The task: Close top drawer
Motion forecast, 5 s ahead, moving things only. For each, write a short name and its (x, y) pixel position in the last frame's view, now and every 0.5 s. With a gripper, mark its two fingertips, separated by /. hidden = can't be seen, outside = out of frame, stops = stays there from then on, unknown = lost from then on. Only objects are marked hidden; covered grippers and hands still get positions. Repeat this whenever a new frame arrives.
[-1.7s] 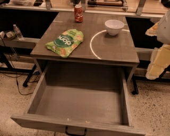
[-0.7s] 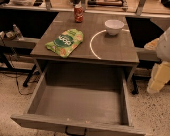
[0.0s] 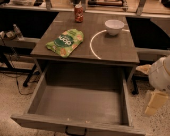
gray wooden top drawer: (80, 101) (80, 101) (80, 101) (80, 101) (80, 101) (80, 101) (80, 101) (81, 95) (81, 92) stops
robot gripper with yellow fingers: (136, 69)/(146, 115) (131, 77)/(142, 124) (126, 84)/(135, 131) (119, 91)/(126, 135) (108, 97)/(113, 135) (104, 106)/(104, 135) (99, 114)/(99, 131) (98, 111)/(97, 118) (96, 107)/(95, 112) (95, 106)/(95, 109) (100, 108)/(100, 111)

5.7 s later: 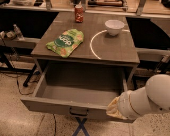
gray wooden top drawer: (81, 91) (81, 91) (81, 91) (82, 87) (83, 84) (83, 83) (83, 80) (84, 78) (84, 76) stops
robot gripper with yellow fingers: (107, 110)/(107, 113) (104, 114)/(104, 117) (101, 118)/(101, 121) (96, 109)/(96, 111) (89, 96)/(88, 99) (88, 94)/(88, 97) (87, 91)/(87, 93) (87, 84)/(87, 86) (90, 77)/(90, 79) (92, 75)/(92, 78) (101, 75)/(101, 78)

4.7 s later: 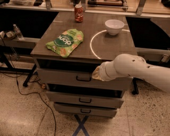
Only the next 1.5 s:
robot gripper with yellow fingers: (92, 75)/(92, 77) (105, 76)/(105, 78) (117, 68)/(117, 71) (125, 59)/(124, 63)

